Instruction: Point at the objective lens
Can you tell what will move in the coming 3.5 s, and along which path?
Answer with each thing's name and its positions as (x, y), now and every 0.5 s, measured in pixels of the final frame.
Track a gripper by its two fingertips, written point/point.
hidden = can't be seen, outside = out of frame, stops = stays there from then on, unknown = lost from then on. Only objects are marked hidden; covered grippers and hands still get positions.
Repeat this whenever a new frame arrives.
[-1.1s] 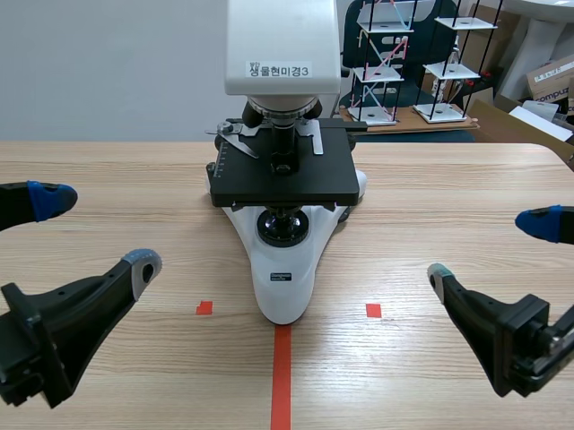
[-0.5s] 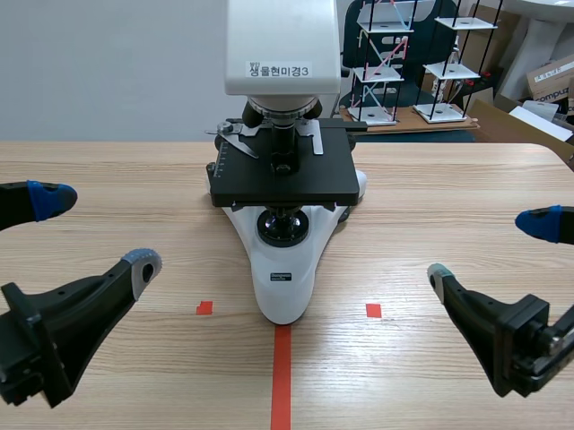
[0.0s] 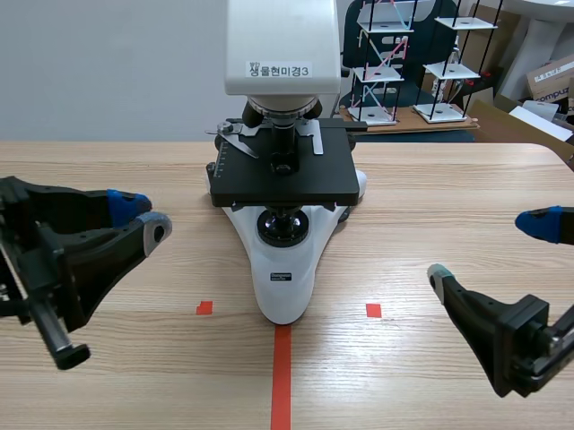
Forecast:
robot's left gripper: (145, 214)/(160, 228) (202, 171)/(202, 171) (242, 174)/(242, 174) (240, 163)/(240, 163) stops
robot's right gripper: (450, 269)/(532, 220) (450, 268)/(532, 219) (450, 256)/(534, 207) stops

